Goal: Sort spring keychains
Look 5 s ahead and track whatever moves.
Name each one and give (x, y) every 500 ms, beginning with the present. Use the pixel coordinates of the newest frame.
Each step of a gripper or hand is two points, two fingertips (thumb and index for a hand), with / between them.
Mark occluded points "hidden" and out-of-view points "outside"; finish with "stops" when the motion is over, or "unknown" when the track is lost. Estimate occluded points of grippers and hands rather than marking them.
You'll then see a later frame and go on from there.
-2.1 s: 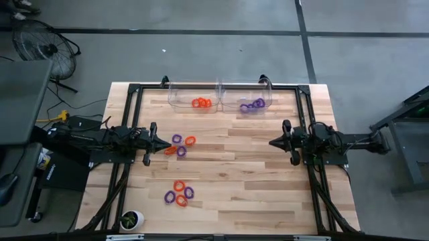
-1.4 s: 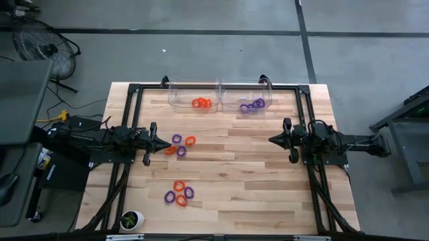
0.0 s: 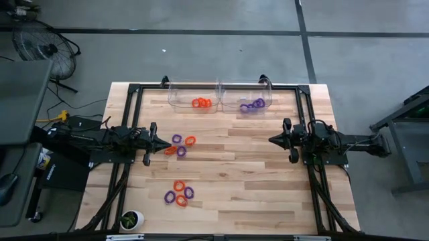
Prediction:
robot's left gripper: (171, 146)/(171, 146) (171, 146)/(171, 146) (171, 146)/(171, 146) (171, 145)/(171, 145) (170, 137)/(170, 138) (170, 128)/(172, 134) (167, 133)/(171, 138) (171, 134)/(176, 138) (173, 132)/(177, 137) (171, 134)/(176, 138) (173, 136)/(177, 140)

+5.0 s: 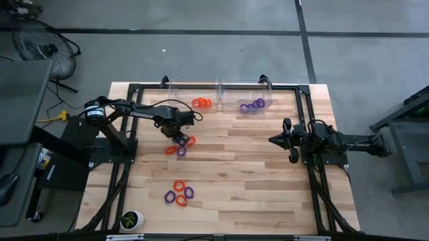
purple spring keychain: (177, 139) (177, 139) (191, 130) (206, 121) (221, 111) (236, 101) (238, 100) hidden (232, 100) stops
robot's left gripper: (173, 136)/(177, 140) (174, 139)/(174, 140) (180, 136)/(180, 136) (196, 124)/(196, 124) (222, 106)/(222, 106) (235, 92)/(235, 92) (234, 92)/(234, 92) (234, 88)/(239, 94) (230, 98)/(234, 105) (210, 108)/(214, 114) (185, 127)/(190, 133)

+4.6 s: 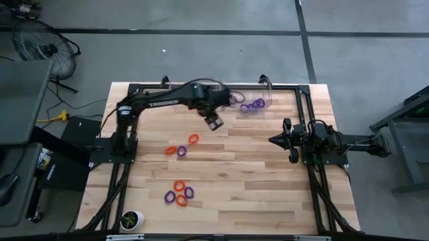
robot's left gripper: (206, 111)/(210, 117) (183, 130)/(187, 136) (186, 133)/(191, 138) (189, 134)/(194, 140) (189, 134)/(194, 140) (190, 137)/(193, 141) (191, 140)/(191, 140) (193, 138)/(193, 138) (194, 134)/(194, 134) (197, 121)/(197, 121) (195, 103)/(195, 103)

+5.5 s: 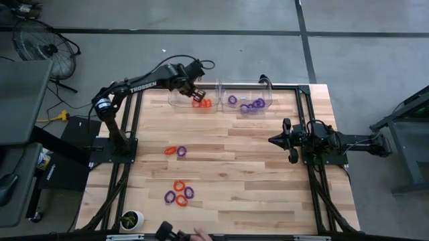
human hand: (191, 238)/(195, 229) (199, 239)/(202, 224) (199, 239)/(202, 223) outside outside outside outside outside outside outside outside
robot's left gripper: (191, 89)/(191, 89) (198, 89)/(198, 89) (197, 89)/(199, 91) (196, 88)/(201, 93) (191, 93)/(196, 98) (180, 109)/(185, 114) (165, 127)/(169, 133) (165, 139)/(168, 145) (165, 143)/(169, 148) stops

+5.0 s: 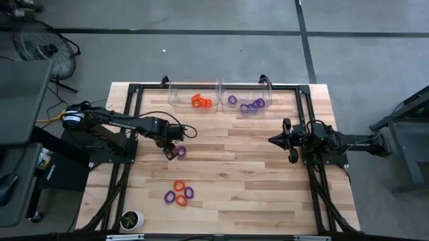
orange spring keychain: (170, 151) (170, 151) hidden hidden (172, 151) (176, 147) (184, 140) (189, 120) (192, 102) (192, 101) (189, 104)
robot's left gripper: (167, 143)/(171, 148) (167, 143)/(171, 148) (168, 144)/(171, 149) (168, 146)/(171, 151) (169, 149)/(169, 150) (172, 147)/(172, 147) (182, 138)/(182, 138) (191, 113)/(191, 113) (189, 96)/(189, 96) (186, 94)/(189, 96) (186, 97)/(191, 101)

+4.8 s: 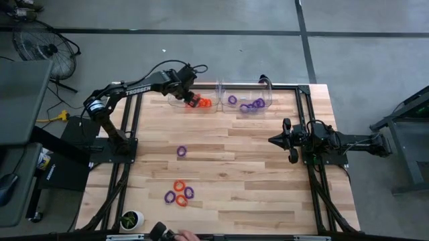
purple spring keychain: (181, 151) (181, 151) (181, 151) (181, 151) (181, 151) (181, 151) (181, 151) (184, 152) (186, 152) (198, 148) (213, 132)
robot's left gripper: (186, 94)/(191, 98) (182, 105)/(185, 109) (180, 128)/(180, 128) (177, 145)/(177, 145) (176, 143)/(179, 148) (178, 144)/(182, 149) (178, 147)/(181, 152) (180, 150)/(180, 150) (182, 148)/(182, 148) (198, 143)/(198, 143) (212, 129)/(212, 129)

